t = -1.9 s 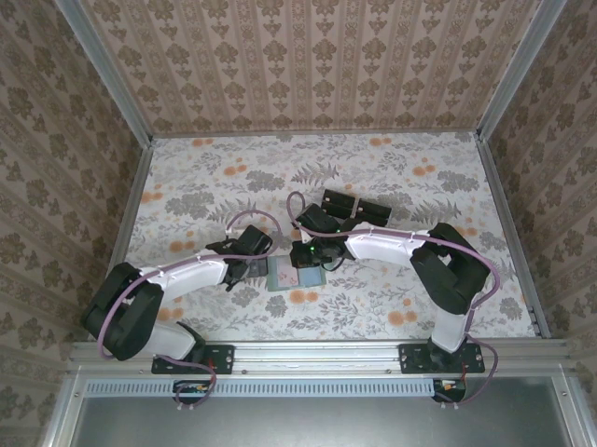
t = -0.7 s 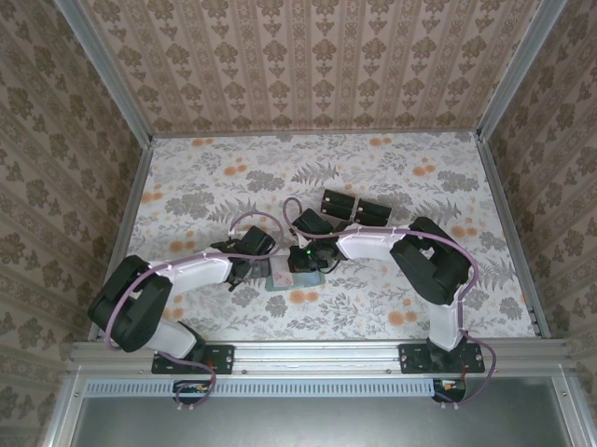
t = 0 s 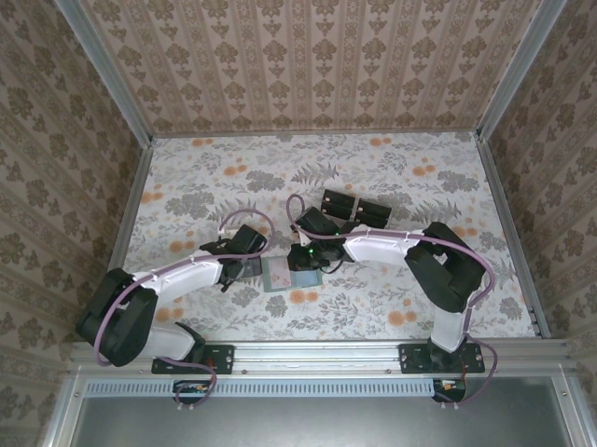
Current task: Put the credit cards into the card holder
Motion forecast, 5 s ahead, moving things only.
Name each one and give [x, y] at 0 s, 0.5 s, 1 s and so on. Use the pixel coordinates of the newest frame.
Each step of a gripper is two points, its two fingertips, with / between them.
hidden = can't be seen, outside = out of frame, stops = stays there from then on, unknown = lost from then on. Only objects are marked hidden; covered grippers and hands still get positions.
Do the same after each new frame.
robot's left gripper: [216, 266]/[249, 262] [215, 265]/[248, 261] [214, 265]/[247, 261] [215, 263]/[248, 260] [221, 264]/[255, 262] [228, 267]/[261, 266] [229, 262]/[262, 262] [231, 262]/[264, 261] [241, 266]/[274, 268] [248, 269]/[280, 273] [254, 267]/[285, 272]
robot's right gripper: [290, 266]/[293, 266] [290, 274]/[291, 274] [284, 276]/[286, 275] [281, 266]/[292, 264] [289, 264]/[301, 259] [294, 265]/[308, 260] [285, 267]/[299, 265] stops

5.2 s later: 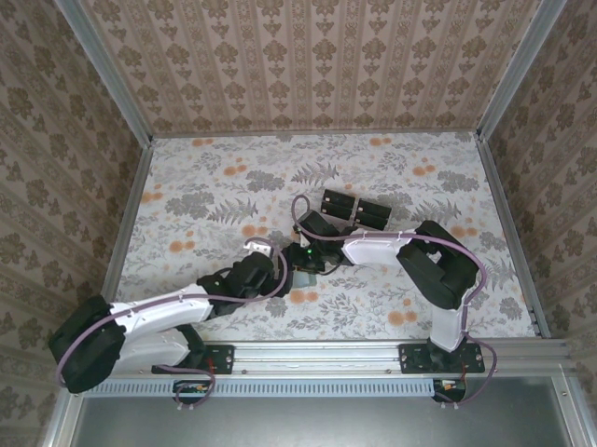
robot's left gripper: [255, 268]/[286, 274] [254, 267]/[285, 273] [254, 270]/[285, 277] [249, 273]/[280, 280] [249, 273]/[280, 279] [248, 273]/[280, 279] [248, 273]/[280, 279] [248, 272]/[279, 279] [245, 268]/[277, 273] [234, 265]/[267, 268] [226, 267]/[259, 267]
robot's right gripper: [281, 266]/[295, 268] [280, 265]/[294, 268] [279, 266]/[293, 268] [280, 265]/[294, 268] [287, 264]/[300, 269] [282, 263]/[295, 269] [282, 269]/[295, 274] [277, 263]/[289, 268] [269, 256]/[282, 260] [262, 257]/[276, 261] [279, 261]/[293, 264]

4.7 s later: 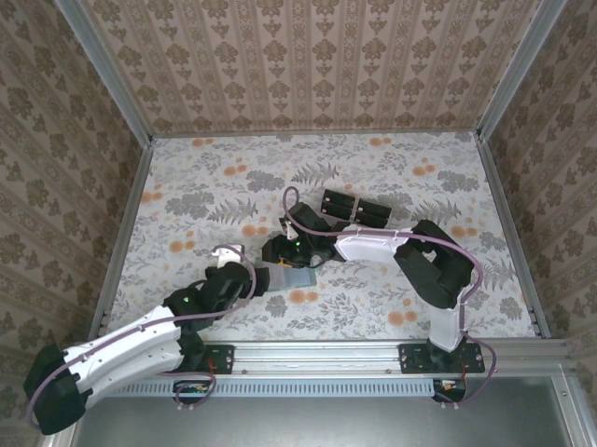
robot's left gripper: [228, 267]/[261, 269] [228, 267]/[261, 266] [229, 263]/[260, 260] [231, 261]/[262, 257] stops
robot's right gripper: [264, 258]/[277, 262] [287, 264]/[300, 267] [311, 228]/[326, 226] [354, 234]/[364, 227] [359, 237]/[368, 230] [360, 239]/[366, 234] [361, 239]/[365, 236] [360, 240]/[365, 236] [361, 238]/[362, 237] [354, 241]/[357, 238] [351, 246]/[356, 241]

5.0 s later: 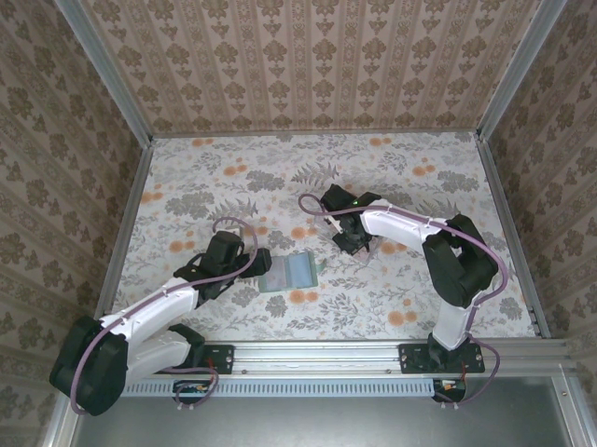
pale pink credit card: [358, 245] [358, 245] hidden hidden hidden [291, 257] [295, 260] [298, 264] [298, 263] [296, 258] [294, 259]
robot's left gripper: [234, 259]/[264, 256] [234, 260]/[264, 256] [234, 260]/[264, 256] [234, 260]/[264, 256] [226, 266]/[257, 262] [225, 269]/[256, 265] [231, 265]/[262, 263] [237, 268]/[269, 270] [230, 270]/[262, 272] stops
robot's right gripper: [351, 246]/[356, 241] [352, 244]/[356, 241] [352, 244]/[353, 244] [344, 231]/[345, 231] [315, 246]/[315, 246] [293, 254]/[293, 254] [305, 259]/[305, 259] [305, 260]/[305, 260] [304, 260]/[304, 260] [301, 254]/[301, 254] [298, 254]/[298, 254]

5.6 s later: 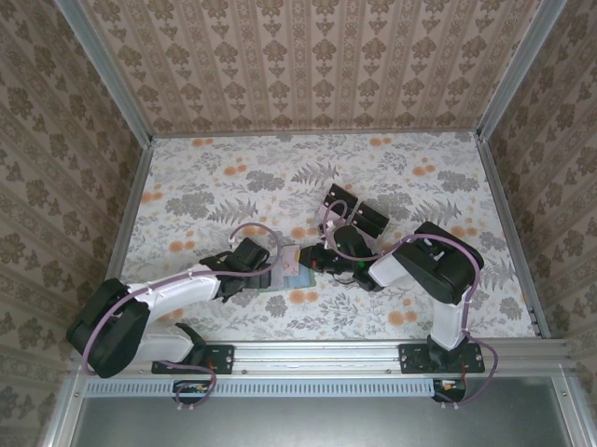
pale pink credit card: [291, 260] [288, 263] [288, 267] [287, 271] [281, 271] [279, 271] [279, 271] [279, 271] [274, 272] stops
robot's left gripper: [229, 271]/[261, 272] [229, 271]/[261, 272] [229, 271]/[261, 272] [229, 271]/[261, 272] [229, 271]/[261, 272] [223, 266]/[256, 263] [215, 276]/[247, 270] stops
robot's right gripper: [296, 257]/[296, 257] [293, 260]/[293, 260] [295, 264]/[296, 265] [293, 268]/[293, 269] [286, 268]/[286, 268] [284, 262]/[296, 264] [289, 262]/[292, 262] [288, 269]/[290, 268] [283, 268]/[285, 268] [274, 268]/[277, 268] [276, 260]/[279, 259]

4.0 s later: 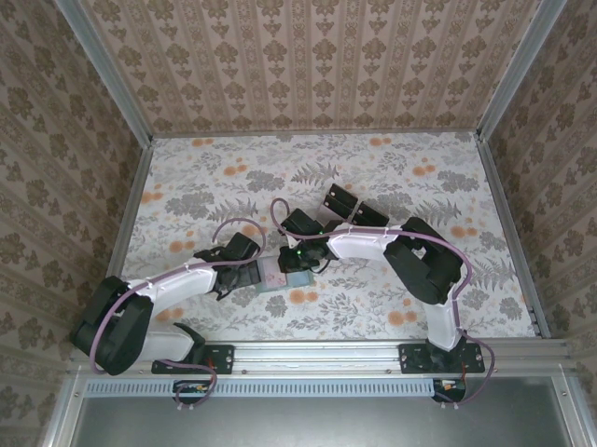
robot's left gripper: [216, 280]/[248, 274] [217, 280]/[249, 274] [212, 279]/[245, 271] [212, 282]/[244, 274] [214, 281]/[246, 274] [213, 281]/[245, 274] [215, 272]/[247, 265] [215, 271]/[248, 264] [216, 270]/[249, 263] [224, 267]/[256, 261] [237, 272]/[269, 271]
robot's right gripper: [282, 268]/[285, 268] [274, 268]/[277, 268] [276, 260]/[279, 259] [282, 269]/[285, 269] [280, 271]/[283, 270] [277, 269]/[283, 267] [282, 257]/[296, 252] [284, 261]/[298, 255] [286, 265]/[300, 259] [277, 263]/[290, 261] [272, 261]/[285, 262]

